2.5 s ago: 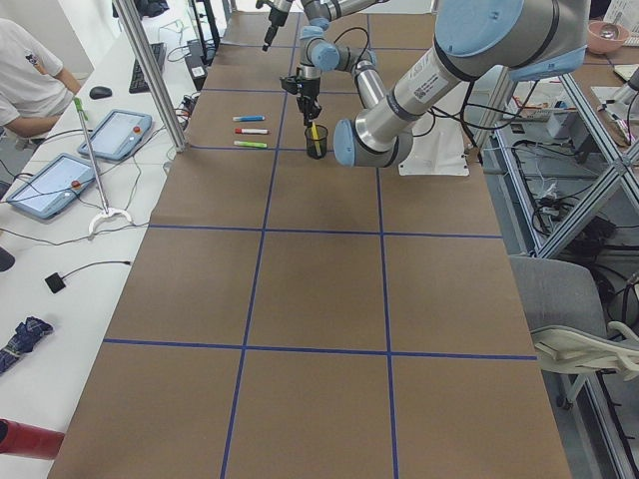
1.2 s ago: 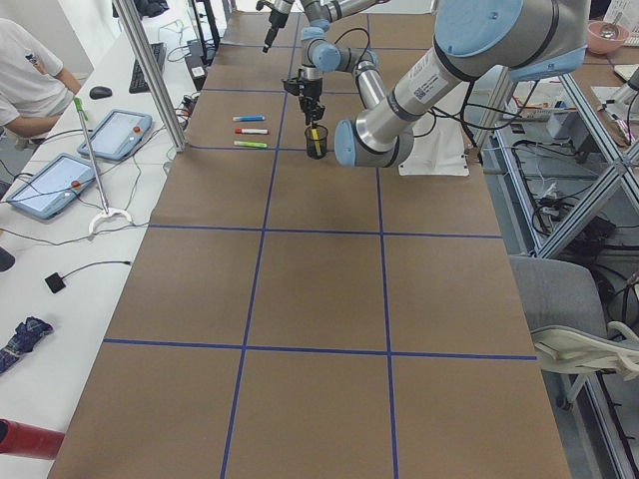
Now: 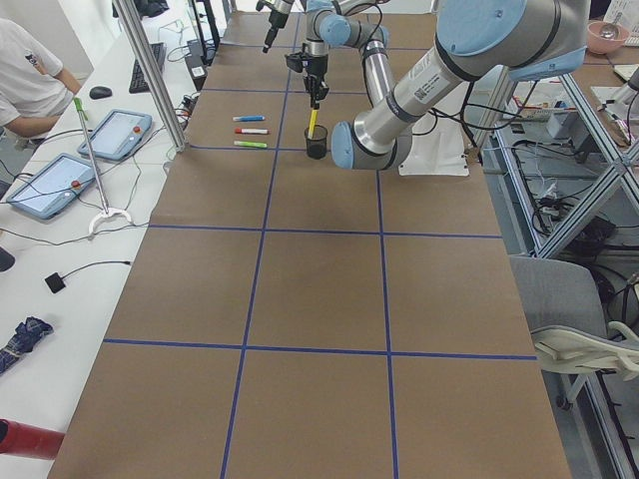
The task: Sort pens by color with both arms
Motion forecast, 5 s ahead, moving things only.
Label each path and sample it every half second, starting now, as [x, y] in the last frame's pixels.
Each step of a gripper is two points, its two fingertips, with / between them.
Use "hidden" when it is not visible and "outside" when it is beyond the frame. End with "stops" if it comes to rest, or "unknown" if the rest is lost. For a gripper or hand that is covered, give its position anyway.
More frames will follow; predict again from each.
yellow marker pen: [313, 122] [303, 114] [279, 124] [254, 135] [234, 148] [240, 166] [242, 172] [242, 174] hidden hidden hidden
robot's left gripper: [317, 111]/[314, 109] [303, 101]/[301, 98] [271, 114]/[270, 110] [247, 138]/[246, 135] [243, 142]/[242, 136] [255, 150]/[256, 132] [260, 167]/[265, 150] [244, 206]/[255, 186] [239, 253]/[253, 229] [244, 275]/[257, 247] [252, 268]/[263, 239]
robot's right gripper: [266, 53]/[269, 48] [265, 53]/[269, 48] [265, 53]/[268, 48] [264, 55]/[268, 50] [265, 56]/[268, 51] [265, 57]/[268, 52] [264, 57]/[267, 51] [263, 45]/[264, 36] [270, 20]/[271, 13] [274, 11]/[274, 3] [275, 8]/[276, 1]

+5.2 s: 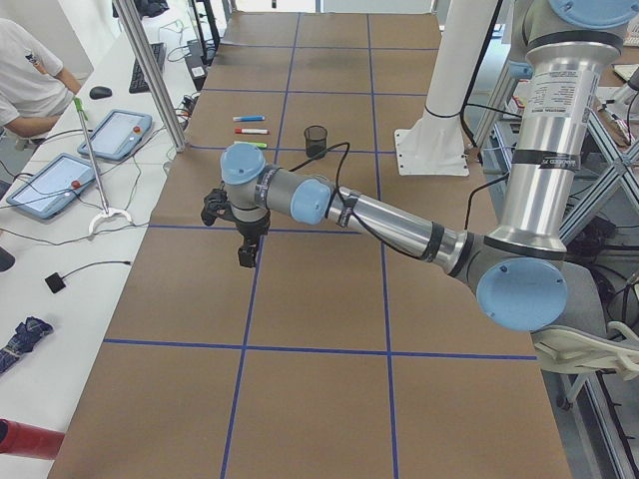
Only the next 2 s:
robot's left gripper: [252, 265]/[263, 236] [260, 274]/[269, 244] stops
robot's right gripper: [276, 9]/[277, 1] [280, 17]/[280, 8] stops

